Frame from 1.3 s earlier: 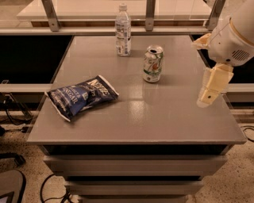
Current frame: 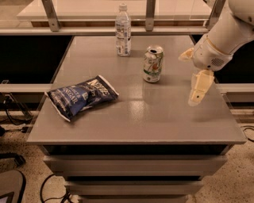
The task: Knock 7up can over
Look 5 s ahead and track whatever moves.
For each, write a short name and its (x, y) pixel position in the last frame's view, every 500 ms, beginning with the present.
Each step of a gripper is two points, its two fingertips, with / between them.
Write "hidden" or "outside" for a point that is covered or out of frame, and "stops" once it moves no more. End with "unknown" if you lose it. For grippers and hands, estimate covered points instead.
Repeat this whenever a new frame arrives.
robot gripper: (193, 103)/(180, 58) (189, 100)/(178, 57) (186, 96)/(175, 55) (182, 94)/(174, 54) (179, 92)/(173, 54) (176, 92)/(172, 56) (172, 94)/(171, 59) (168, 95)/(170, 61) (166, 93)/(171, 61) (163, 91)/(169, 58) (160, 88)/(166, 56)

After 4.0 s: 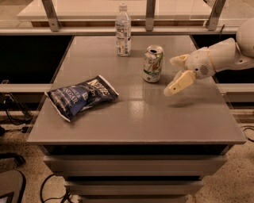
7up can: (153, 64) (153, 64) (153, 64) (153, 64) (153, 64) (152, 65) (151, 65) (152, 64) (154, 61) (157, 60) (160, 61)
robot gripper: (166, 93)/(171, 61) (163, 91)/(169, 58) (160, 88)/(166, 56) (157, 87)/(164, 54) (154, 87)/(161, 56) (149, 79)/(157, 59) (147, 74)/(156, 60) (148, 72)/(156, 58) (153, 71)/(158, 56) (158, 70)/(160, 55) (163, 72)/(162, 56)

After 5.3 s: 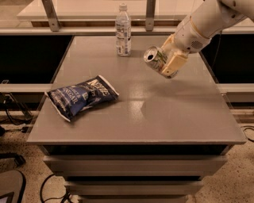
7up can: (161, 62) (162, 65) (162, 68) (163, 71) (162, 74) (160, 77) (158, 80) (155, 83) (153, 86) (152, 89) (150, 90)
robot gripper: (164, 73)/(163, 57) (165, 76)/(162, 59) (166, 79)/(163, 61) (167, 82)/(162, 64) (166, 84)/(161, 67) (165, 87)/(159, 70) (164, 91)/(156, 73) (162, 94)/(154, 77) (160, 97)/(151, 80) (158, 99)/(149, 82) (157, 100)/(148, 83)

